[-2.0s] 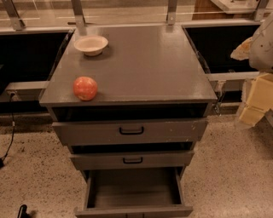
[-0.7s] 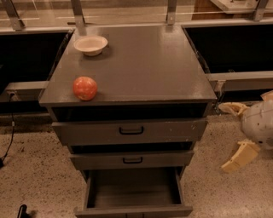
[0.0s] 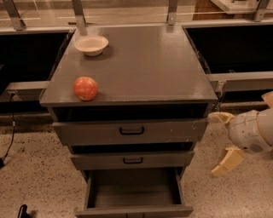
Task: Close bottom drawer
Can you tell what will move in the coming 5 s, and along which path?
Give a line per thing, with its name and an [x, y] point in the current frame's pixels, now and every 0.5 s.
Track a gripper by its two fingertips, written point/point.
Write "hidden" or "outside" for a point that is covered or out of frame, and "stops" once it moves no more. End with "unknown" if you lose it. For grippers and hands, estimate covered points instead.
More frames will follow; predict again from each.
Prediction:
robot gripper with yellow fingers: [209, 116]/[213, 174] [195, 146]/[198, 205] [189, 158]/[191, 216] [185, 162]/[187, 216] [180, 165]/[181, 216] [175, 171]/[176, 216] [172, 184]/[174, 216] [167, 188]/[169, 216] [167, 191]/[166, 216] [166, 204]/[164, 216] [163, 212]/[163, 215]

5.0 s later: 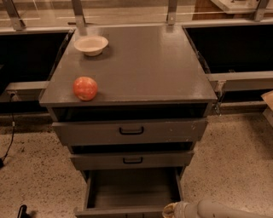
grey drawer with black handle: [134, 195] [134, 195] [134, 195] [134, 195] [134, 195] [134, 195] [134, 195] [134, 193] [134, 192] [134, 192] [134, 189]
robot gripper with yellow fingers: [163, 212]/[163, 215] [162, 212]/[162, 215] [161, 213]/[161, 216] [160, 214]/[160, 216] [159, 215]/[159, 216] [155, 216]/[155, 216] [154, 215]/[154, 216] [154, 215]/[154, 216] [154, 214]/[154, 216] [154, 212]/[155, 216] [155, 207]/[155, 216]

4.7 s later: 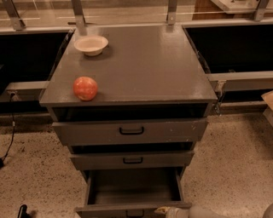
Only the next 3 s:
grey drawer with black handle: [134, 192] [134, 187] [134, 182] [134, 182] [133, 180] [133, 177] [133, 174]
robot gripper with yellow fingers: [154, 211]/[155, 216] [155, 205]/[155, 216] [157, 199]/[155, 216] [153, 200]/[153, 216] [156, 192]/[154, 216] [157, 184]/[155, 216] [152, 180]/[150, 213]

